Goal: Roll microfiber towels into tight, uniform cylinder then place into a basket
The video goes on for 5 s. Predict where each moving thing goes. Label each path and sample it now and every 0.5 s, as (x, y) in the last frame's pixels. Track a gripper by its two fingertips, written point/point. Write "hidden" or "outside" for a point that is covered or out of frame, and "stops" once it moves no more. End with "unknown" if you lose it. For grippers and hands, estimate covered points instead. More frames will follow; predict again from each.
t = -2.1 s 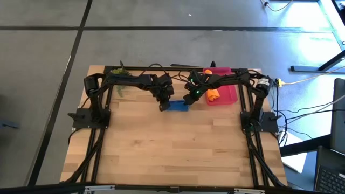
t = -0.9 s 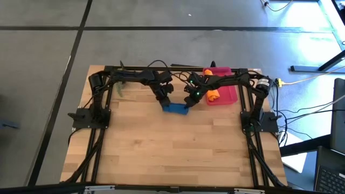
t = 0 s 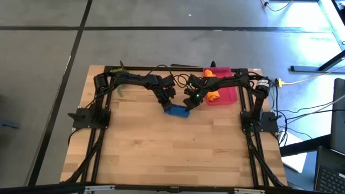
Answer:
robot's left gripper: (168, 108)/(168, 108) (168, 110)/(168, 110) (168, 109)/(168, 109) (168, 109)/(168, 109) (170, 110)/(170, 110) (173, 109)/(173, 109) (176, 108)/(176, 108) stops
robot's right gripper: (187, 112)/(187, 112) (186, 112)/(187, 112) (185, 110)/(187, 109) (190, 103)/(192, 101) (188, 110)/(188, 106) (187, 116)/(186, 111) (187, 116)/(186, 111) (187, 116)/(186, 111) (187, 115)/(186, 108) (185, 115)/(184, 103) (183, 116)/(183, 105)

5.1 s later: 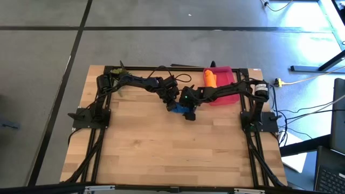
blue microfiber towel: (182, 108) (183, 108) (183, 108) (183, 107) (183, 107) (183, 107) (187, 104) (206, 88) (219, 79) (220, 82) (220, 84)
robot's left gripper: (176, 107)/(176, 107) (176, 106)/(176, 106) (176, 106)/(176, 106) (177, 106)/(177, 106) (176, 105)/(177, 107) (177, 102)/(177, 104) (171, 88)/(172, 91) (165, 81)/(167, 84) (167, 85)/(168, 88) stops
robot's right gripper: (183, 116)/(183, 105) (183, 116)/(183, 105) (183, 113)/(183, 107) (182, 112)/(182, 108) (182, 111)/(182, 108) (182, 111)/(182, 110) (183, 105)/(183, 104) (202, 82)/(203, 81) (220, 78)/(221, 78) (218, 83)/(220, 83) (216, 85)/(219, 84)

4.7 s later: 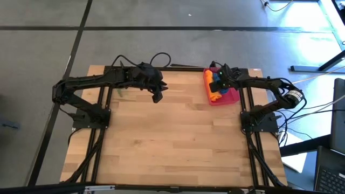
robot's left gripper: (167, 85)/(168, 88) (167, 85)/(168, 88) (167, 85)/(168, 88) (167, 85)/(168, 88) (167, 83)/(168, 86) (159, 80)/(159, 80) (146, 86)/(146, 86) (139, 99)/(139, 99) (138, 106)/(138, 106) stops
robot's right gripper: (218, 85)/(219, 84) (215, 85)/(220, 84) (214, 86)/(221, 83) (213, 81)/(221, 79) (212, 68)/(220, 64) (221, 70)/(223, 67) (219, 92)/(219, 91) (217, 105)/(217, 105) (214, 111)/(214, 110) (214, 107)/(214, 107) (214, 108)/(214, 107)

